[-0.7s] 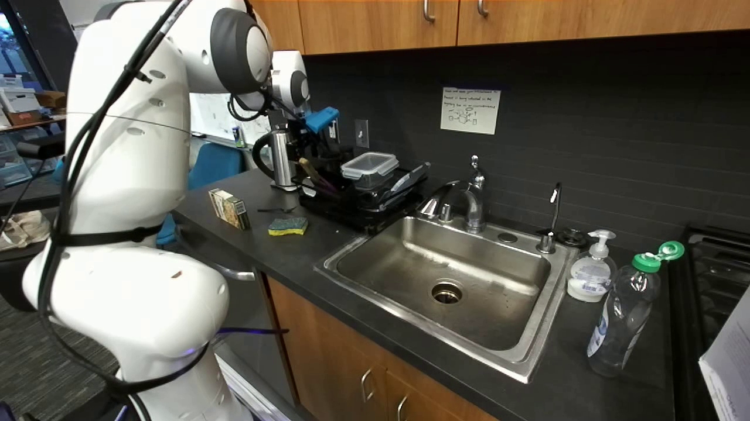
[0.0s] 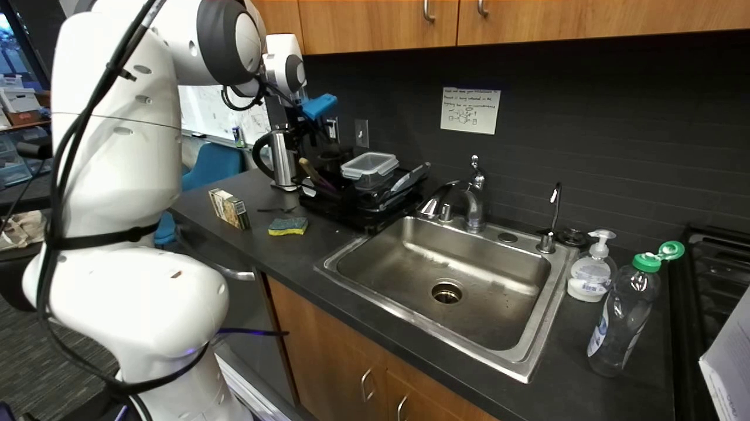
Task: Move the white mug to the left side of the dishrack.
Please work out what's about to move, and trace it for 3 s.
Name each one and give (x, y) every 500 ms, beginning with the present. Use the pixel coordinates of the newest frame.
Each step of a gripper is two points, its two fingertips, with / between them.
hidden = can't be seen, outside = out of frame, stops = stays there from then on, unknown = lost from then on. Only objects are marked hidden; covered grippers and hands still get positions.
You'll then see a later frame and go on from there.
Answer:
gripper: (314, 145)/(299, 157) (316, 136)/(298, 148) (326, 136)/(303, 145) (327, 137)/(300, 144) (308, 132)/(278, 139) (318, 132)/(283, 136) (329, 135)/(293, 135)

